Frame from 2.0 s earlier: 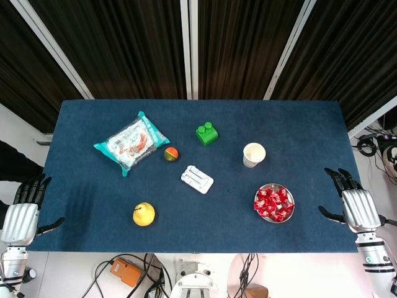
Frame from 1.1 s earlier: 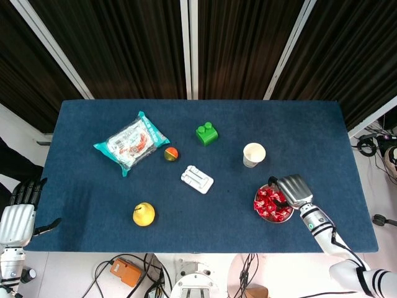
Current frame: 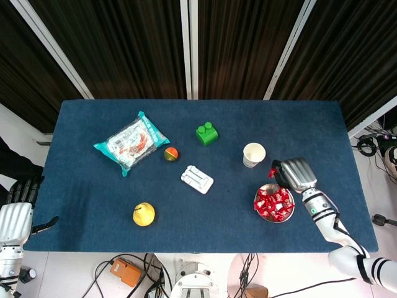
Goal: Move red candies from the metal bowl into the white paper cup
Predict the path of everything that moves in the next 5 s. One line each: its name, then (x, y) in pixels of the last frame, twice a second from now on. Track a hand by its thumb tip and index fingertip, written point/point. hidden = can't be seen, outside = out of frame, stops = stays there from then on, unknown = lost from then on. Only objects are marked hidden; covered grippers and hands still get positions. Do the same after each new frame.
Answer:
red wrapped candy: (272, 173) (259, 150) (255, 156) stops
red wrapped candy: (259, 204) (259, 204) (259, 204) (259, 204) (259, 204) (260, 203) (262, 194) (260, 162) (253, 156) stops
right robot hand: (276, 176)/(273, 169) (263, 153)/(260, 145) (261, 156)/(257, 143) (264, 180)/(259, 161) (262, 208)/(256, 191) (261, 206)/(257, 196) (264, 198)/(264, 190) (262, 166)/(263, 158) (259, 157)/(256, 145) (271, 185)/(266, 171) (283, 203)/(277, 188)

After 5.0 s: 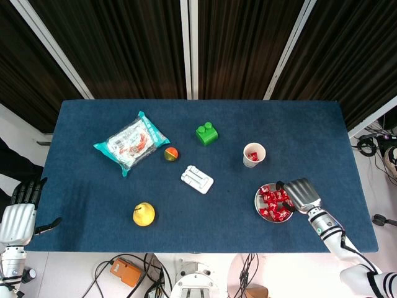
red wrapped candy: (272, 197) (273, 197) (274, 196) (271, 178) (255, 154) (249, 154) stops
red wrapped candy: (265, 190) (264, 191) (264, 191) (264, 191) (264, 191) (264, 191) (264, 191) (266, 193) (267, 196) (268, 186) (262, 161)
right robot hand: (283, 203)/(277, 188) (277, 204)/(270, 189) (274, 202)/(271, 192) (272, 182)/(271, 172) (259, 158)/(257, 147) (263, 162)/(257, 146) (267, 190)/(259, 175) (269, 202)/(263, 188) (268, 202)/(264, 190) (267, 190)/(265, 180) (263, 166)/(262, 156)

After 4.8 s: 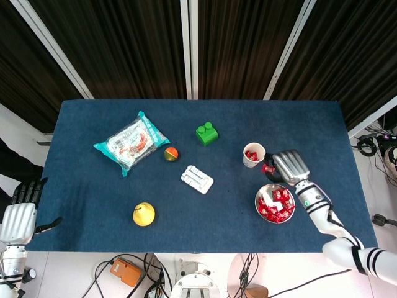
red wrapped candy: (267, 169) (254, 150) (253, 152) stops
red wrapped candy: (262, 203) (262, 203) (262, 203) (262, 203) (262, 203) (263, 199) (264, 165) (256, 155) stops
right robot hand: (267, 173)/(267, 163) (257, 155)/(254, 145) (264, 182)/(260, 168) (269, 204)/(263, 189) (265, 208)/(258, 193) (264, 204)/(261, 193) (263, 170)/(263, 159) (259, 157)/(255, 140) (279, 181)/(274, 166) (286, 193)/(280, 180) (285, 198)/(280, 186)

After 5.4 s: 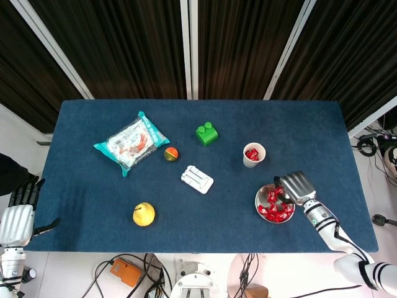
red wrapped candy: (280, 191) (266, 161) (254, 151) (249, 152) stops
red wrapped candy: (272, 196) (272, 196) (272, 196) (272, 196) (271, 196) (268, 193) (264, 170) (254, 153) stops
right robot hand: (279, 196)/(277, 186) (266, 166)/(265, 156) (259, 156)/(255, 143) (266, 176)/(260, 162) (276, 201)/(270, 190) (271, 196)/(264, 187) (264, 174)/(262, 164) (257, 158)/(254, 147) (264, 177)/(259, 165) (274, 203)/(269, 190) (279, 214)/(273, 201)

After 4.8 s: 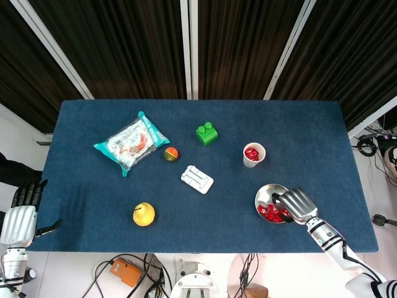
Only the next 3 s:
red wrapped candy: (272, 208) (272, 207) (272, 203) (266, 158) (254, 153) stops
right robot hand: (280, 214)/(274, 202) (276, 213)/(270, 200) (273, 208)/(270, 197) (266, 163)/(265, 152) (258, 153)/(252, 140) (284, 167)/(282, 141) (315, 186)/(319, 149)

